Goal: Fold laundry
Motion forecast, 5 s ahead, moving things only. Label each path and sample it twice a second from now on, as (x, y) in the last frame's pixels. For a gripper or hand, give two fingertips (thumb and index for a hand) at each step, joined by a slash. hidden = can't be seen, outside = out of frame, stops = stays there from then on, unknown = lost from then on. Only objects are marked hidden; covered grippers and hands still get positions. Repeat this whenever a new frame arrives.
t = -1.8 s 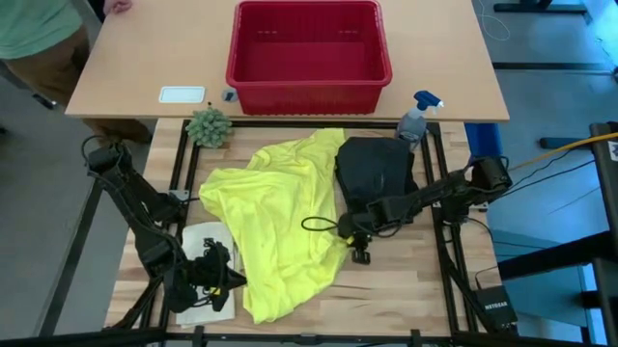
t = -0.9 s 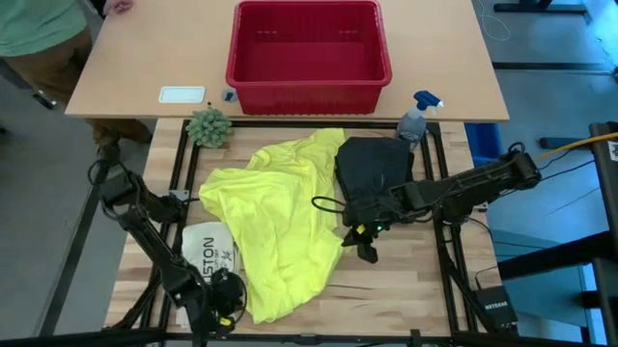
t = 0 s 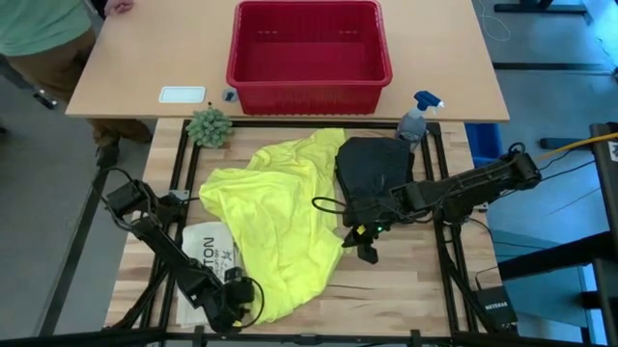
neon yellow t-shirt: (280, 220) (282, 216) (288, 208) (277, 234) (264, 205) (251, 176) (242, 150) (262, 184) (284, 251) (281, 263) (274, 228)
robot's left gripper: (248, 298)/(248, 309) (250, 317)/(250, 317) (184, 226)/(184, 226) (100, 216)/(100, 216) (74, 67)/(74, 67) (110, 186)/(110, 186) (37, 16)/(37, 16) (115, 189)/(115, 189) (215, 329)/(215, 329) outside (225, 267)/(225, 267)
robot's right gripper: (343, 245)/(343, 245) (355, 241)/(355, 241) (385, 183)/(385, 183) (380, 146)/(380, 146) (351, 87)/(351, 87) (382, 128)/(382, 128) (363, 43)/(363, 43) (396, 122)/(396, 122) (387, 264)/(387, 264) (378, 335)/(377, 335) (344, 231)/(344, 231)

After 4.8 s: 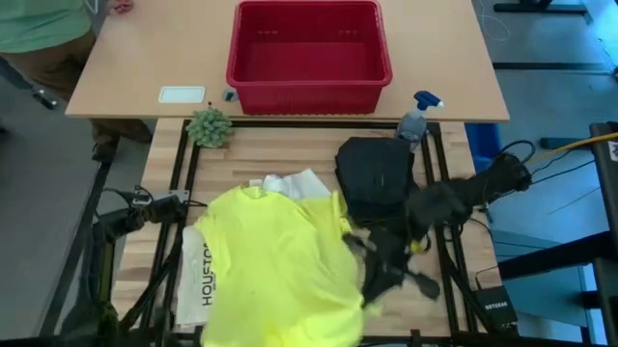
neon yellow t-shirt: (280, 270) (267, 181) (250, 115) (237, 96) (243, 109) (259, 142) (287, 195) (277, 238) (275, 264) (282, 264) (282, 263)
robot's left gripper: (216, 344)/(216, 344) (208, 148)/(208, 148) (118, 22)/(118, 22) outside (121, 23)/(121, 23) (153, 68)/(153, 68) (180, 178)/(180, 178) (167, 321)/(167, 321) outside outside outside
robot's right gripper: (361, 308)/(361, 308) (346, 123)/(346, 123) (334, 23)/(334, 23) outside (363, 18)/(363, 18) (375, 83)/(375, 83) (389, 162)/(389, 162) (376, 261)/(376, 261) (358, 323)/(358, 323) (358, 323)/(358, 323) (363, 324)/(363, 324)

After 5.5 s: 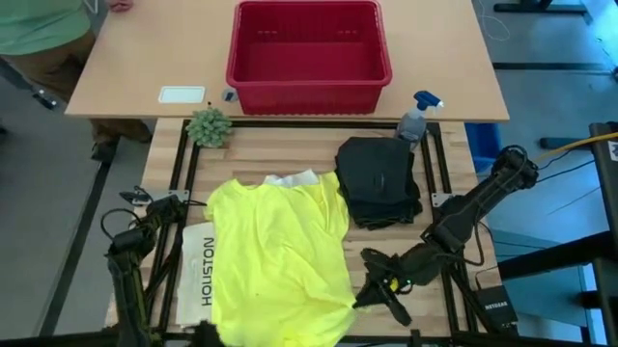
neon yellow t-shirt: (280, 261) (277, 245) (276, 235) (276, 231) (276, 230) (276, 229) (276, 229) (276, 229) (276, 229) (280, 234) (287, 242)
white cloth: (293, 198) (293, 198) (293, 198) (293, 198) (293, 198) (293, 198) (293, 198) (293, 198) (293, 198) (298, 203) (306, 212)
robot's left gripper: outside (263, 287)/(263, 287) (246, 213)/(246, 213) (223, 193)/(223, 193) (216, 188)/(220, 189) (213, 185)/(223, 186) (244, 254)/(248, 257) (236, 273)/(239, 276) (235, 270)/(238, 275) (236, 274)/(238, 279) (236, 296)/(237, 301)
robot's right gripper: (353, 305)/(353, 305) (340, 232)/(340, 232) (335, 190)/(335, 190) (322, 178)/(322, 178) (323, 162)/(324, 161) (319, 164)/(324, 156) (350, 203)/(349, 192) (344, 243)/(347, 234) (333, 247)/(340, 241) (337, 265)/(337, 265) (365, 269)/(365, 269)

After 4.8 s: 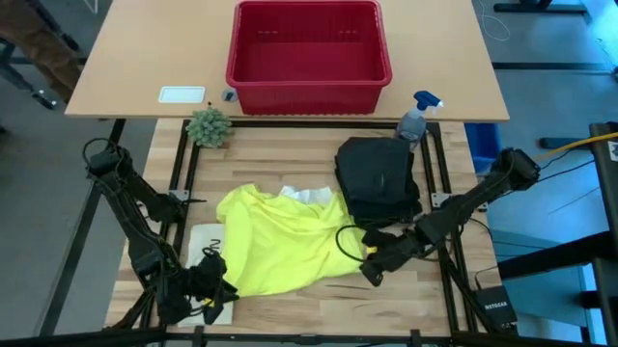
neon yellow t-shirt: (287, 242) (287, 242) (287, 242) (287, 246) (289, 256) (292, 264) stops
white cloth: (306, 212) (306, 213) (306, 213) (307, 216) (311, 225) (315, 234) stops
robot's left gripper: (238, 291)/(239, 296) (229, 282)/(230, 287) (225, 282)/(228, 294) (222, 289)/(223, 292) (202, 307)/(202, 308) (197, 310)/(197, 310) (192, 306)/(194, 312) (246, 286)/(247, 291) (268, 264)/(270, 268) (262, 287)/(262, 288) (260, 280)/(260, 280)
robot's right gripper: (362, 267)/(362, 267) (365, 268)/(365, 268) (364, 266)/(364, 266) (364, 266)/(364, 266) (377, 283)/(377, 283) (384, 294)/(384, 294) (382, 295)/(382, 295) (378, 293)/(378, 293) (373, 291)/(374, 284) (355, 269)/(357, 262) (333, 245)/(333, 245)

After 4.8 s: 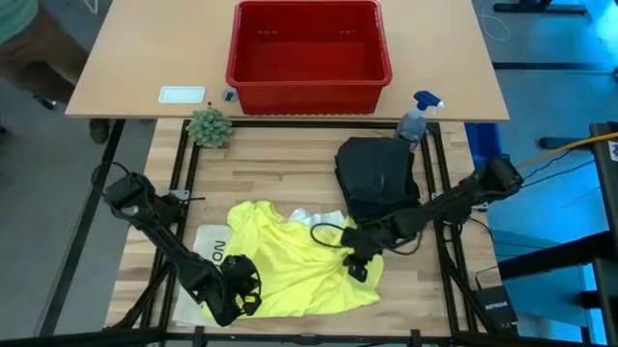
neon yellow t-shirt: (292, 265) (292, 264) (292, 263) (291, 260) (290, 250) (289, 237) (289, 234) (289, 234) (282, 239) (275, 242) (273, 243)
white Houston tote bag: (211, 276) (211, 276) (211, 276) (211, 273) (214, 257) (219, 227) (219, 214) stops
white cloth: (315, 234) (315, 234) (315, 234) (314, 233) (314, 230) (315, 227) (315, 227) (315, 227) (309, 235) (304, 241) (303, 243)
robot's left gripper: (261, 283)/(261, 283) (257, 279)/(257, 279) (254, 276)/(254, 276) (262, 270)/(262, 270) (258, 239)/(258, 239) (261, 210)/(261, 210) (264, 217)/(264, 217) (283, 239)/(283, 239) (268, 249)/(268, 249) (248, 245)/(248, 245) (248, 274)/(248, 274)
robot's right gripper: (344, 263)/(344, 262) (325, 207)/(325, 207) (329, 224)/(329, 224) (341, 253)/(341, 253) (349, 257)/(349, 257) (334, 282)/(334, 282) (340, 273)/(340, 273) (343, 231)/(343, 231) (340, 248)/(340, 248) (324, 264)/(324, 264) (327, 250)/(327, 250)

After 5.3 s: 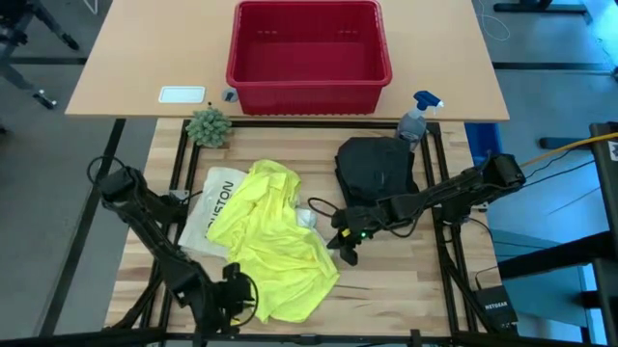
neon yellow t-shirt: (273, 243) (273, 242) (273, 242) (273, 238) (272, 234) (272, 233) (272, 233) (277, 231) (276, 209) (264, 178) (268, 172)
white cloth: (303, 243) (303, 243) (303, 243) (303, 243) (303, 243) (303, 243) (303, 243) (308, 252) (313, 265) stops
human hand: outside outside outside outside (10, 147)/(8, 164) (36, 111)/(33, 126) (79, 51)/(74, 62) outside outside outside outside
robot's left gripper: (255, 301)/(255, 304) (261, 301)/(259, 317) (266, 293)/(267, 302) (268, 291)/(268, 291) (268, 274)/(268, 274) (275, 272)/(275, 272) (277, 273)/(277, 273) (270, 291)/(270, 291) (262, 206)/(262, 206) (229, 147)/(229, 147) (226, 128)/(226, 128)
robot's right gripper: (328, 246)/(328, 246) (328, 235)/(328, 235) (330, 233)/(330, 233) (332, 251)/(331, 249) (327, 271)/(323, 254) (323, 277)/(321, 260) (316, 276)/(315, 266) (335, 280)/(335, 280) (317, 196)/(317, 196) (322, 154)/(322, 154) (322, 136)/(322, 136)

